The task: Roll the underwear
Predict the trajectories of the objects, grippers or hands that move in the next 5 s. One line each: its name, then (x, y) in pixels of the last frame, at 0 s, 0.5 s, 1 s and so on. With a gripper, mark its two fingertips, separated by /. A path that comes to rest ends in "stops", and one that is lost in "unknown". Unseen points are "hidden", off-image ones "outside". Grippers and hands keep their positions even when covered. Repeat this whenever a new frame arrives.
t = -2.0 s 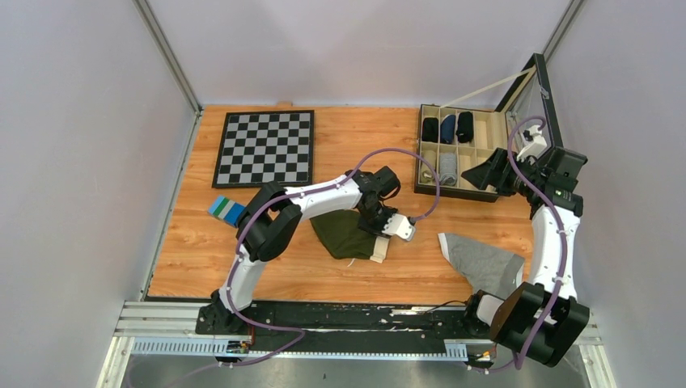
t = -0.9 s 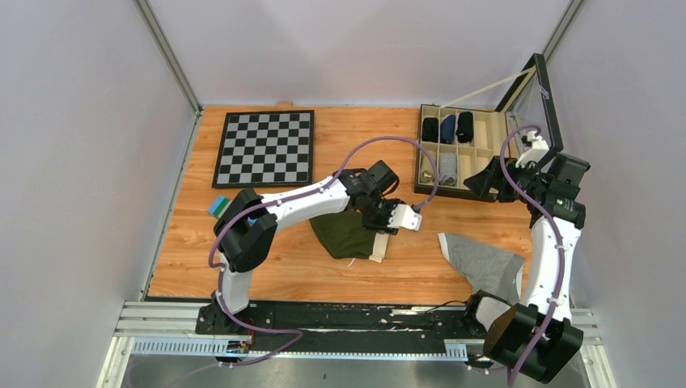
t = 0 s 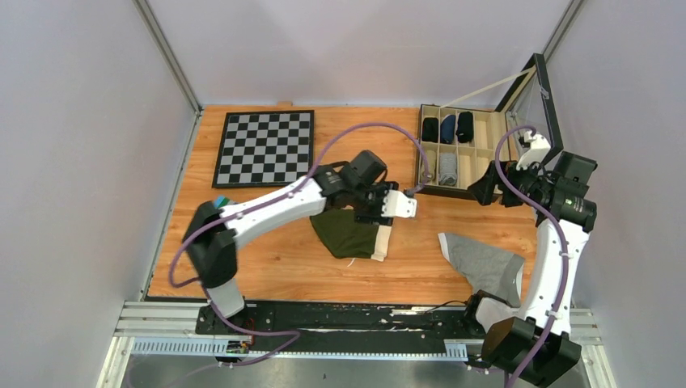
robot's left gripper: (382, 201)/(379, 220) (299, 213)/(305, 233) (284, 202)/(299, 222) (283, 208)/(295, 230) (262, 229)/(270, 253) (260, 232)/(268, 257) (262, 233)/(271, 257) (262, 232)/(271, 257) (300, 190)/(307, 211) (317, 202)/(320, 222) (334, 248)/(330, 261)
robot's right gripper: (469, 188)/(498, 185) (469, 201)/(501, 197) (472, 207)/(501, 198) (462, 218)/(485, 207) (417, 217)/(425, 206) (379, 232)/(380, 230) (381, 237)/(381, 237) (382, 237)/(383, 236) (400, 189)/(405, 182) (420, 172)/(431, 164) (448, 181)/(461, 175)

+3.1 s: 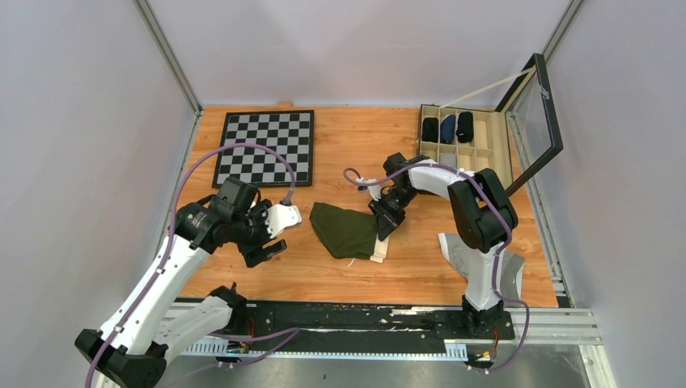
robot's left gripper: (262, 232)/(270, 257) (263, 229)/(272, 254) (306, 186)/(313, 205) (324, 211)/(324, 232) (335, 250)/(331, 262) (338, 250)/(335, 260) (335, 254)/(333, 260) (337, 255)/(337, 255) (338, 252)/(338, 252) (341, 257)/(341, 257) (341, 257)/(341, 257)
robot's right gripper: (380, 239)/(381, 239) (384, 232)/(384, 231) (400, 190)/(407, 181) (427, 170)/(439, 163) (447, 185)/(460, 179) (442, 190)/(455, 184) (443, 189)/(456, 183) (423, 207)/(432, 194) (405, 255)/(404, 242) (388, 264)/(384, 249) (386, 262)/(383, 250)

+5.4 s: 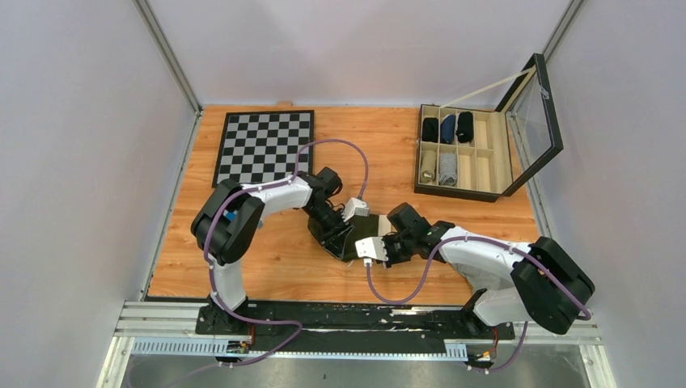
dark green underwear with cream waistband: (350, 235) (351, 236) (352, 237) (353, 238) (353, 239) (354, 241) (355, 242) (355, 243) stops
robot's left gripper: (340, 253)/(341, 258) (318, 233)/(318, 246) (318, 246)/(313, 260) (338, 256)/(334, 266) (341, 258)/(337, 266) (340, 260)/(338, 263) (340, 256)/(340, 256) (339, 250)/(339, 250) (335, 258)/(333, 263) (318, 246)/(314, 256) (331, 216)/(334, 227)
robot's right gripper: (383, 256)/(383, 255) (383, 259)/(383, 258) (379, 260)/(379, 259) (379, 258)/(379, 258) (378, 259)/(378, 258) (378, 259)/(378, 258) (380, 257)/(380, 256) (384, 261)/(384, 260) (385, 271)/(385, 268) (398, 250)/(400, 240) (402, 226)/(409, 218)

